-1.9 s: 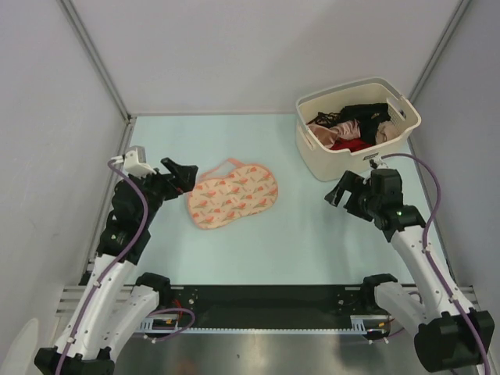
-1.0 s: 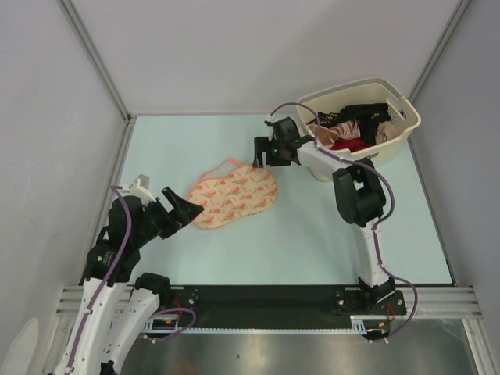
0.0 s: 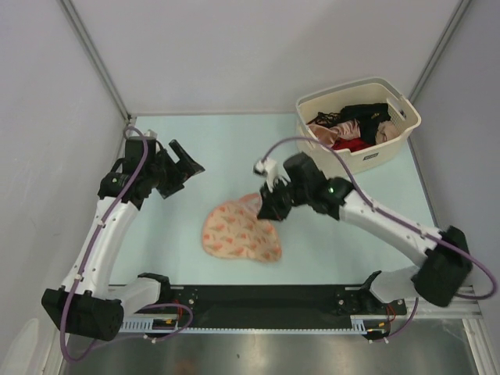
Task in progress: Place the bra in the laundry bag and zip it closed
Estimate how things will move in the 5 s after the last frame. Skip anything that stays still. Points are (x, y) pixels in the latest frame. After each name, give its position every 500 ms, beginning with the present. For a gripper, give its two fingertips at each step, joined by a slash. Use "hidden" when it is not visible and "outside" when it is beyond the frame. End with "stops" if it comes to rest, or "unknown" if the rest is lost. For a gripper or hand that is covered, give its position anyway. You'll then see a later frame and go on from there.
peach patterned laundry bag: (241, 230) (247, 243) (249, 250) (248, 250) (246, 214) (255, 224) (254, 233) (244, 219) (237, 211) stops
robot's left gripper: (183, 185)/(202, 169) (235, 205)/(253, 196) (247, 226)/(262, 215) (258, 224)/(264, 218) (262, 173)/(262, 173) (246, 220)/(246, 220) (229, 246)/(229, 246) (223, 248)/(223, 248) (193, 232)/(193, 232) (167, 226)/(185, 217) (188, 202)/(204, 197)
robot's right gripper: (259, 216)/(259, 216) (275, 233)/(275, 233) (277, 222)/(277, 222) (274, 226)/(274, 226) (282, 213)/(295, 207) (291, 170)/(307, 167) (254, 224)/(260, 221) (245, 209)/(261, 208) (260, 198)/(278, 200) (279, 123)/(304, 129) (350, 104)/(368, 119)

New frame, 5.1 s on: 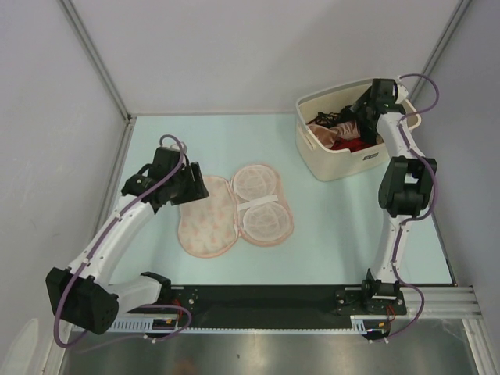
black lace bra: (355, 114) (354, 112) (369, 89) (356, 92) (297, 174) (305, 206) (299, 201) (255, 139) (249, 200) (253, 209) (253, 210)
robot's left gripper: (191, 198)/(207, 194) (195, 194)/(211, 191) (199, 187)/(215, 185) (215, 183)/(230, 179) (228, 196)/(241, 191) (233, 215)/(244, 213) (229, 220)/(238, 218) (219, 216)/(229, 213) (215, 220)/(228, 216) (220, 208)/(240, 201) (222, 194)/(241, 186)
robot's right gripper: (355, 111)/(371, 126) (358, 105)/(364, 111) (369, 79)/(369, 79) (371, 47)/(371, 47) (304, 145)/(304, 145) (306, 190)/(306, 190) (294, 183)/(294, 183) (261, 126)/(261, 126) (265, 215)/(265, 215) (273, 225)/(273, 225) (269, 230)/(269, 230)

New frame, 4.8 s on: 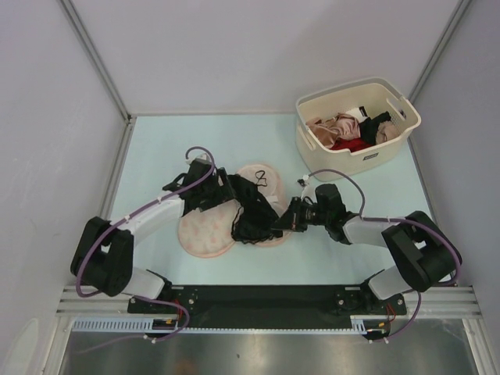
black lace bra: (252, 209) (253, 212) (254, 212) (248, 200) (239, 197) (229, 198) (218, 193) (226, 202) (239, 208) (220, 197) (206, 211)
robot's left gripper: (216, 204)/(236, 195) (224, 189)/(243, 181) (233, 187)/(244, 183) (232, 173)/(232, 173) (215, 165)/(215, 165) (216, 183)/(216, 183) (201, 172)/(201, 172) (223, 183)/(223, 183) (241, 204)/(241, 204) (213, 175)/(213, 175) (200, 186)/(200, 186)
robot's right gripper: (272, 227)/(272, 227) (270, 231)/(270, 231) (272, 231)/(272, 231) (274, 226)/(274, 226) (270, 185)/(272, 184) (267, 189)/(289, 182) (251, 208)/(267, 197) (245, 202)/(253, 181) (265, 214)/(277, 195) (285, 201)/(308, 192) (251, 229)/(269, 218)

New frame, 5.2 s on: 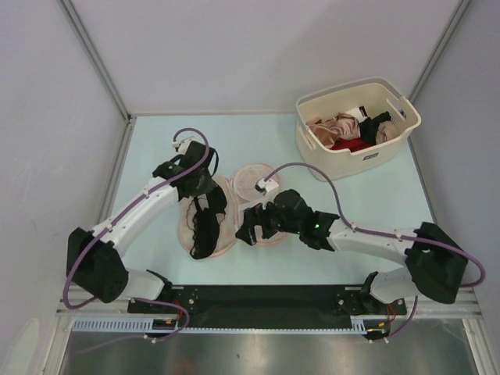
black lace bra: (207, 218) (212, 212) (218, 210) (242, 204) (252, 208) (255, 207) (256, 207) (259, 205) (263, 197) (258, 201) (257, 200)
robot's left gripper: (206, 187)/(206, 187) (212, 177)/(212, 177) (210, 180)/(210, 180) (237, 173)/(237, 173) (236, 177)/(255, 171) (206, 172)/(234, 164) (189, 183)/(214, 174) (189, 187)/(214, 179) (205, 183)/(228, 178) (218, 185)/(237, 180) (222, 189)/(239, 185)
robot's right gripper: (237, 234)/(255, 222) (214, 235)/(233, 224) (225, 222)/(225, 222) (259, 210)/(259, 210) (272, 223)/(273, 223) (265, 211)/(283, 204) (248, 200)/(265, 184) (251, 186)/(253, 184) (252, 182)/(252, 182) (248, 189)/(249, 189) (256, 186)/(256, 186)

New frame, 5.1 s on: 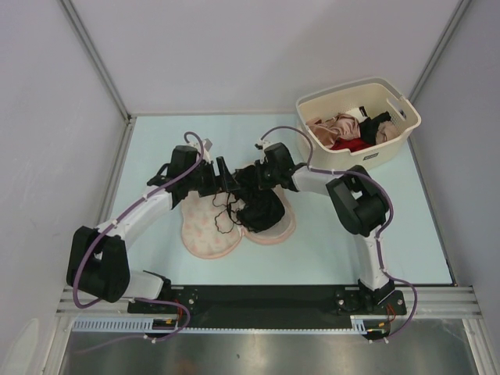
peach patterned laundry bag: (237, 211) (240, 203) (240, 203) (240, 203) (240, 202) (240, 202) (243, 202) (255, 199) (263, 200) stops
robot's left gripper: (222, 190)/(238, 186) (220, 195)/(238, 190) (227, 192)/(244, 188) (223, 191)/(242, 186) (177, 202)/(199, 191) (178, 218)/(192, 212) (189, 209)/(189, 209) (227, 191)/(227, 191) (273, 191)/(273, 191) (286, 197)/(286, 197) (290, 201)/(290, 201)
robot's right gripper: (256, 185)/(256, 185) (258, 183)/(266, 183) (270, 182)/(271, 182) (276, 189)/(278, 190) (272, 190)/(294, 188) (284, 217)/(305, 214) (287, 216)/(303, 215) (285, 218)/(292, 218) (284, 216)/(289, 217) (283, 216)/(288, 217) (285, 219)/(292, 220)

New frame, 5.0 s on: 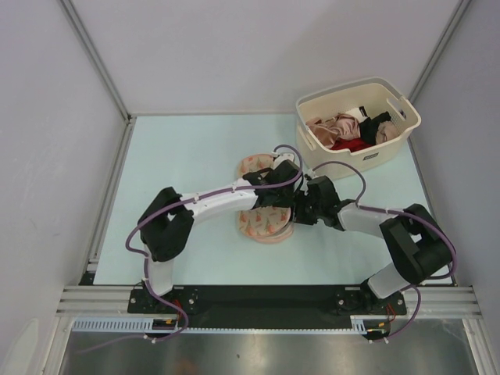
peach patterned laundry bag: (266, 199) (265, 199) (264, 198) (264, 198) (262, 196) (249, 185) (251, 187) (251, 187) (264, 203) (268, 202) (259, 192)
black lace bra: hidden hidden hidden hidden hidden (251, 182) (254, 185) (255, 185) (265, 198) (267, 196) (259, 188)
robot's left gripper: (289, 202)/(289, 202) (282, 205)/(294, 206) (233, 178)/(247, 175) (231, 204)/(244, 199) (234, 202)/(246, 196) (211, 205)/(227, 196) (189, 159)/(200, 150) (218, 151)/(222, 148) (221, 193)/(223, 192) (197, 203)/(212, 193) (210, 199)/(225, 194)
robot's right gripper: (285, 219)/(292, 220) (293, 220)/(306, 223) (285, 236)/(304, 238) (270, 244)/(286, 246) (268, 227)/(284, 231) (264, 189)/(284, 192) (279, 205)/(302, 204) (280, 221)/(304, 220) (265, 244)/(285, 241) (255, 236)/(274, 234) (251, 207)/(270, 204)

